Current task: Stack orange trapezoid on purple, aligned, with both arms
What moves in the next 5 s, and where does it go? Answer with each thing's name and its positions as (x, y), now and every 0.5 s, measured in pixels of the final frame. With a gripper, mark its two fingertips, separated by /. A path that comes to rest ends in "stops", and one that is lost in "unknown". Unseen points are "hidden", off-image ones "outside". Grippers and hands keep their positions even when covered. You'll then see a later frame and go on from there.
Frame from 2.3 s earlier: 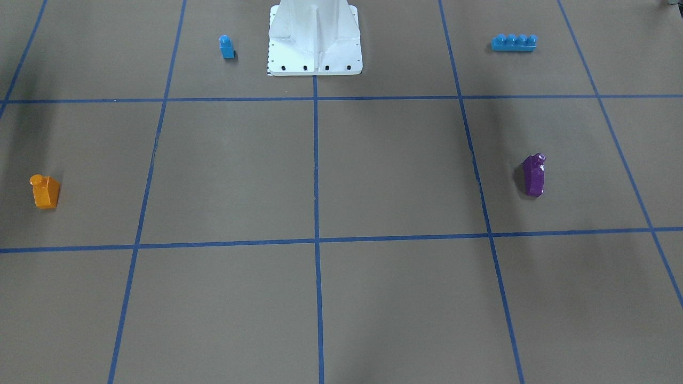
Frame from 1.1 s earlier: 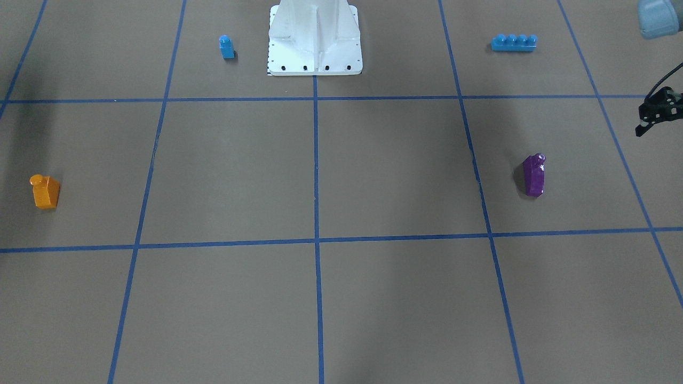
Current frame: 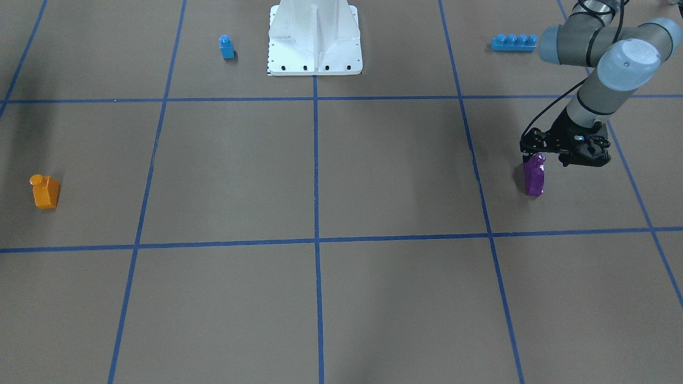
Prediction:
purple trapezoid block: (534, 175) (534, 175) (517, 172) (490, 168) (461, 165) (403, 185) (345, 206) (316, 215) stops
robot's left gripper: (561, 166)/(525, 161) (552, 167)/(518, 162) (548, 172)/(521, 168) (526, 162)/(513, 159) (466, 155)/(452, 152) (380, 167)/(366, 162) (334, 204)/(322, 198) (323, 208)/(311, 201) (328, 210)/(297, 191) (347, 212)/(309, 193) (360, 202)/(318, 184)
robot's right gripper: outside outside outside outside outside outside outside outside outside outside (31, 164)/outside

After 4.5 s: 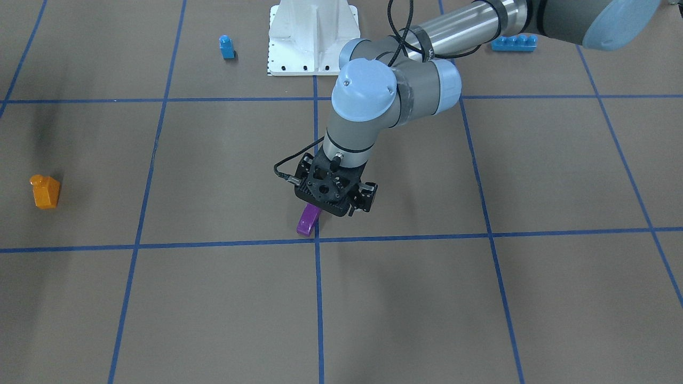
orange trapezoid block: (45, 192) (45, 192) (45, 192) (45, 192) (45, 192) (51, 194) (57, 196) (126, 196) (211, 195) (296, 194) (318, 196)
robot's left gripper: (348, 211)/(309, 192) (360, 202)/(318, 184) (363, 202)/(321, 184) (367, 201)/(325, 183) (368, 200)/(327, 182) (368, 200)/(326, 182) (387, 199)/(345, 182) (482, 206)/(437, 189) (624, 198)/(576, 180) outside/(642, 167) outside/(648, 161)
robot's right gripper: outside (32, 164)/outside (52, 170)/(11, 175) (64, 182)/(24, 187) (63, 185)/(28, 189) (57, 186)/(39, 188) (64, 187)/(49, 188) (147, 198)/(132, 196) (272, 184)/(257, 179) (328, 188)/(314, 180) (329, 199)/(317, 191)

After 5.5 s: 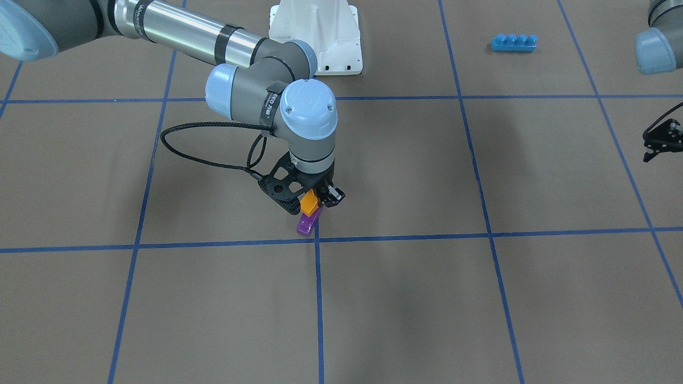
robot's right gripper: (320, 201)/(310, 192) (321, 199)/(310, 190) (319, 199)/(308, 190) (318, 199)/(307, 190) (317, 198)/(307, 190) (316, 199)/(305, 191) (316, 200)/(305, 192) (316, 200)/(304, 192) (315, 200)/(303, 192) (315, 202)/(302, 194) (325, 208)/(294, 190)

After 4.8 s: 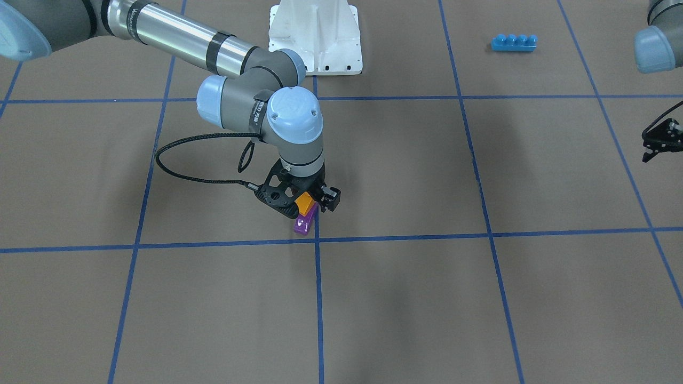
robot's left gripper: outside/(647, 160) outside/(648, 160) outside/(678, 152) outside outside outside outside outside outside outside outside
robot's right gripper: (322, 206)/(297, 191) (322, 211)/(287, 191) (220, 209)/(178, 197) (23, 198)/outside outside outside outside outside outside stops

